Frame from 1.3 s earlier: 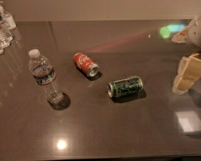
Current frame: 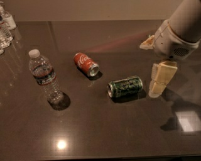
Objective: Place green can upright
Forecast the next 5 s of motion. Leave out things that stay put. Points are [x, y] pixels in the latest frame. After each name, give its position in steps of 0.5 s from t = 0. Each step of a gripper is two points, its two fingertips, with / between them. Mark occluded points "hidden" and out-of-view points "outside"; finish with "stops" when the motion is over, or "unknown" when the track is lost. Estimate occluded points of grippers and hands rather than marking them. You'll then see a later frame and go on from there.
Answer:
green soda can: [125, 87] [125, 87] [125, 87] [125, 87] [125, 87] [125, 87] [125, 86] [125, 86] [126, 80] [125, 71] [126, 64]
robot gripper: [153, 96]/[140, 47] [146, 98]/[131, 52] [138, 100]/[122, 58] [133, 103]/[115, 62] [131, 105]/[114, 66] [129, 108]/[113, 70] [127, 105]/[115, 73] [124, 98]/[116, 77] [122, 91]/[117, 72] [121, 81]/[117, 63] [119, 74]/[117, 56]

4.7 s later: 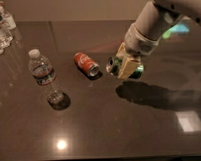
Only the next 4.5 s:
green soda can: [125, 68] [127, 62] [130, 57] [135, 56] [140, 58] [141, 62] [142, 65] [142, 67] [143, 69] [143, 69]
robot gripper: [120, 78]/[117, 60] [120, 71]/[119, 54] [122, 64]/[124, 48] [126, 61]/[130, 47] [132, 62]/[136, 49] [134, 65]/[138, 54] [135, 68]/[138, 57] [135, 70]/[139, 60] [136, 72]/[139, 62] [137, 72]/[140, 62]

